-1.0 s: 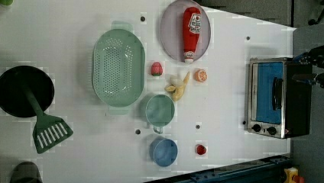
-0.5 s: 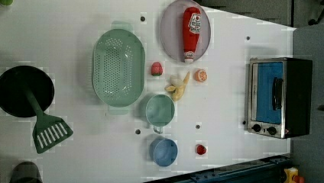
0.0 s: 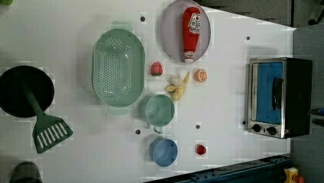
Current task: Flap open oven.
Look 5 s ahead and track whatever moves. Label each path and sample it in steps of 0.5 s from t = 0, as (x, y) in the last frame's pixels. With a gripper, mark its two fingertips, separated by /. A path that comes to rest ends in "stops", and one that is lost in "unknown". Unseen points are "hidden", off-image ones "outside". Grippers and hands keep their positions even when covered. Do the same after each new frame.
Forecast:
blue oven door with black handle: (269, 93) (269, 93) (269, 93) (269, 93) (269, 93) (269, 93) (269, 93) (268, 93) (262, 93) (255, 92) (249, 92)
robot gripper: (308, 112)/(311, 121) (297, 113)/(300, 117) (303, 107)/(304, 109) (301, 99)/(302, 102) (295, 97)/(295, 100) (287, 97)/(287, 99) (280, 96)/(280, 99) (275, 94)/(275, 97) (259, 92)/(259, 95) (248, 91)/(248, 94) (239, 90)/(239, 93)

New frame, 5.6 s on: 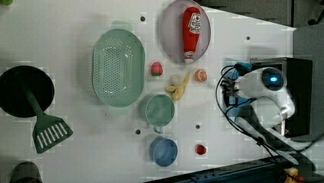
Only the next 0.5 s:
robot gripper: (227, 89)/(228, 92) (245, 81)/(248, 85)

